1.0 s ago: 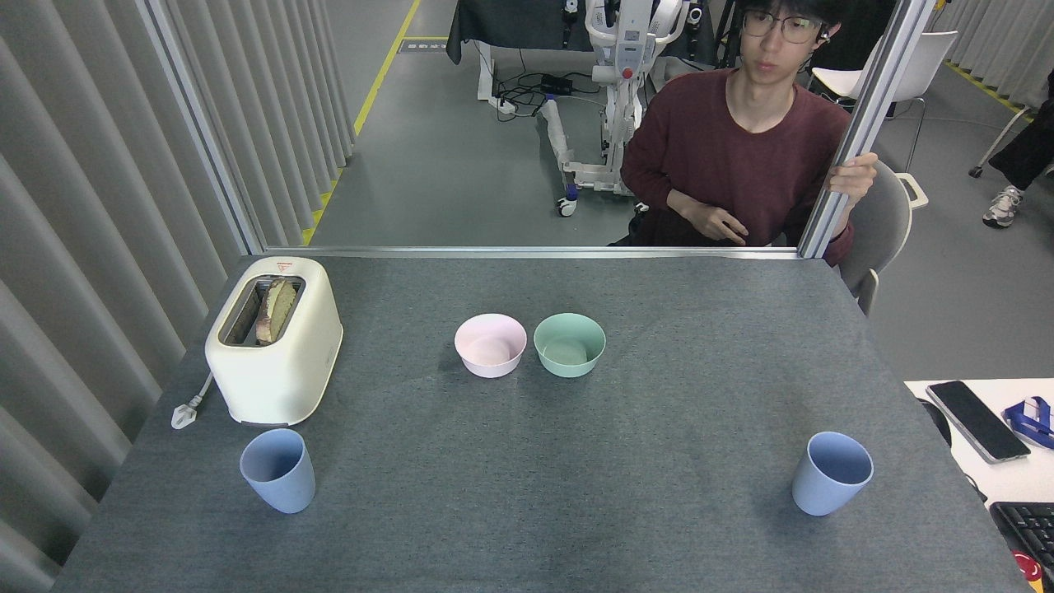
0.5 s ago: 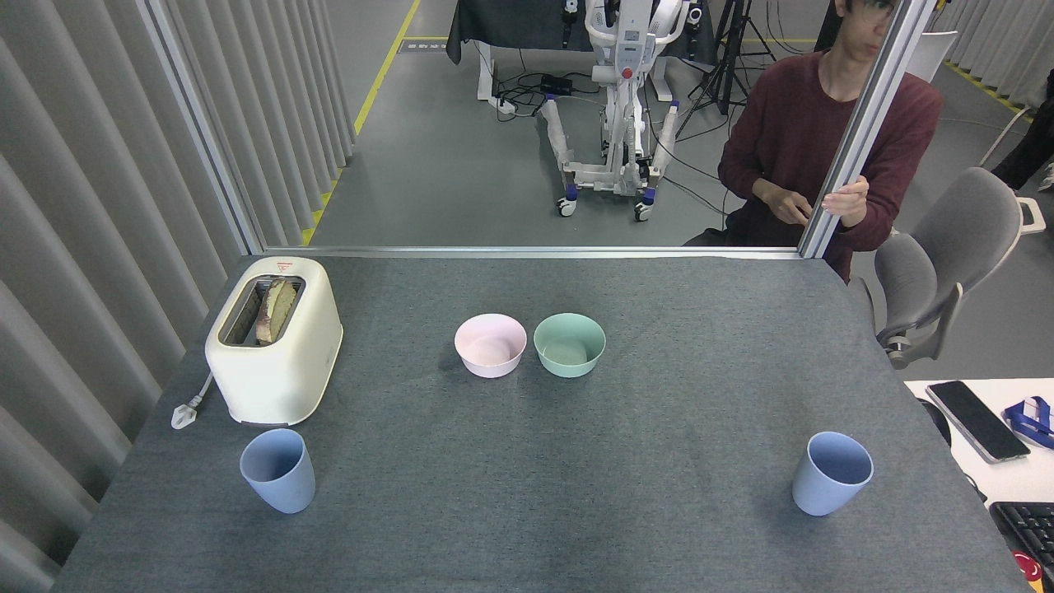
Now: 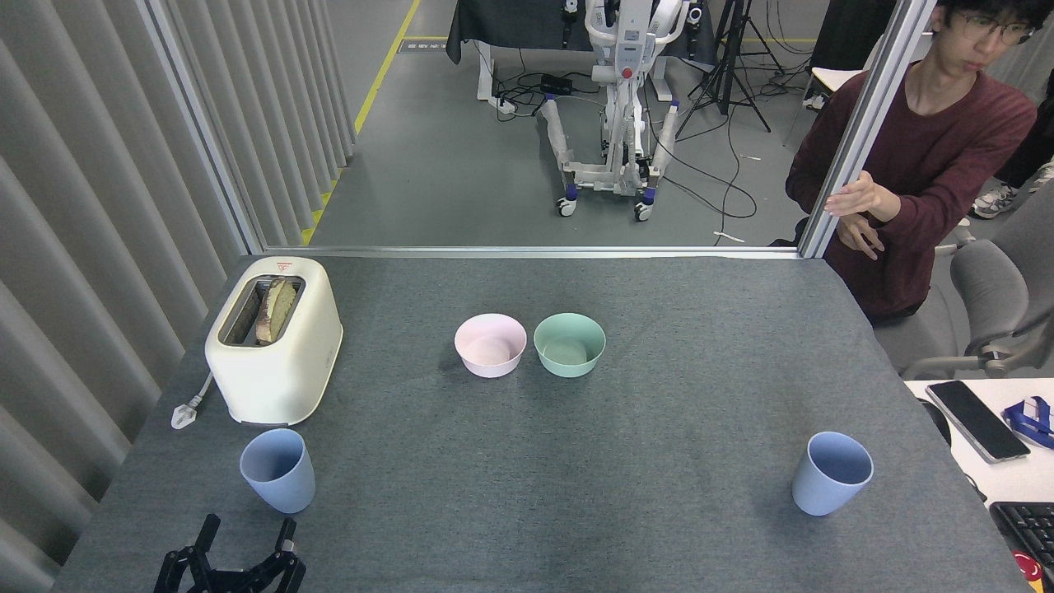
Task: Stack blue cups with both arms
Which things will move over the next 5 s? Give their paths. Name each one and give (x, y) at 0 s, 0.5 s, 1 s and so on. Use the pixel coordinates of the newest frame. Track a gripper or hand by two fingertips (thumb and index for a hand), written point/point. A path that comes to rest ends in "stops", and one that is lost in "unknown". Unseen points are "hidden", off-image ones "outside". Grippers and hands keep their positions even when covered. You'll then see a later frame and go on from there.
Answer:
blue cup: (278, 469) (278, 469) (277, 468) (282, 463) (355, 472) (512, 510) (602, 555) stops
hand on the left: (883, 247)/(875, 259) (911, 324)/(902, 339) (877, 326)/(872, 343) (876, 325)/(871, 342) (875, 323)/(871, 341) (875, 323)/(871, 341) (876, 325)/(872, 343) (876, 328)/(873, 344) (876, 328)/(873, 345) (876, 329)/(873, 346) (884, 334)/(876, 347)
hand on the right: (858, 175)/(833, 189) (866, 224)/(851, 235) (878, 330)/(875, 345) (876, 335)/(873, 350) (877, 332)/(875, 347) (878, 332)/(876, 346) (878, 334)/(876, 348) (878, 334)/(876, 348) (877, 334)/(876, 348) (876, 334)/(876, 348) (884, 346)/(883, 360)
robot's left gripper: (211, 513)/(282, 515) (233, 488)/(300, 491) (230, 472)/(296, 473) (249, 452)/(304, 453) (316, 442)/(354, 453) (517, 475)/(552, 505) (596, 519)/(632, 559) (591, 516)/(643, 575) (579, 524)/(631, 583) (509, 536)/(561, 591) (218, 561)/(286, 564)
robot's right gripper: outside outside outside outside outside outside outside outside outside outside (920, 591)/(841, 575)

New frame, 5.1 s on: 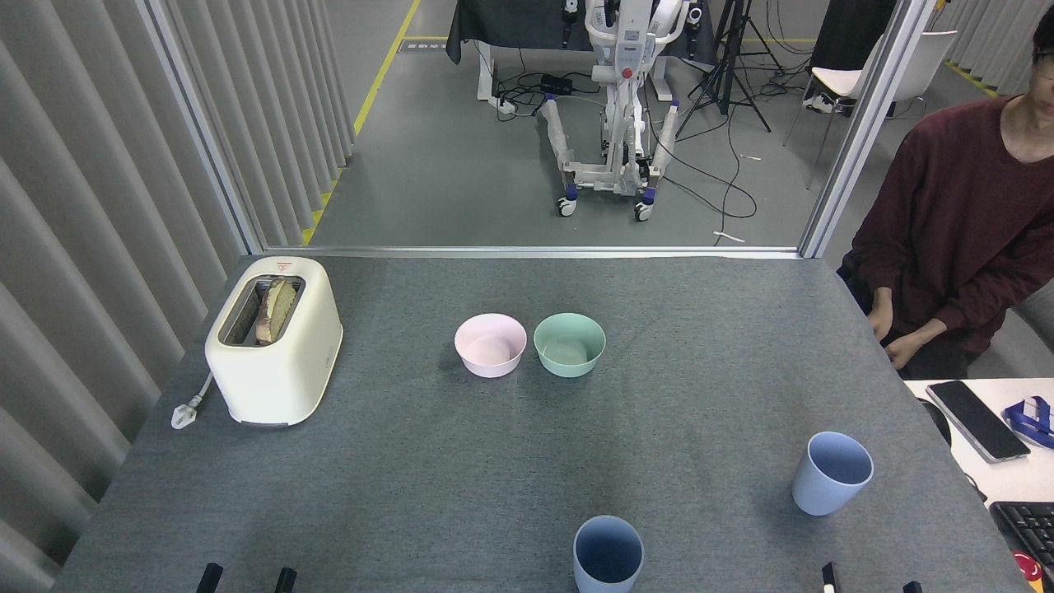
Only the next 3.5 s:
blue cup: (832, 473) (832, 473) (830, 469) (822, 461) (674, 465) (623, 502) (625, 521) (608, 531)
hand on the left: (886, 334)/(876, 348) (1000, 267)/(987, 292) (1004, 249)/(994, 282) (1007, 244)/(996, 279) (1008, 245)/(1006, 280) (1004, 247)/(1001, 283) (998, 248)/(994, 286) (995, 250)/(991, 291)
hand on the right: (886, 348)/(884, 362) (969, 279)/(959, 299) (980, 253)/(967, 271) (984, 249)/(970, 267) (1029, 250)/(1002, 270) (1018, 250)/(1002, 271) (1002, 252)/(988, 273) (995, 257)/(982, 279)
robot's left gripper: (211, 560)/(280, 563) (206, 559)/(275, 561) (195, 553)/(265, 556) (196, 547)/(265, 551) (199, 546)/(268, 549) (200, 532)/(269, 535) (194, 529)/(263, 533) (192, 525)/(262, 529)
robot's right gripper: (915, 574)/(838, 557) (877, 495)/(807, 486) (865, 472)/(798, 465) (837, 445)/(816, 443) (665, 432)/(647, 442) (605, 471)/(585, 488) (620, 490)/(597, 509) (671, 474)/(607, 519)

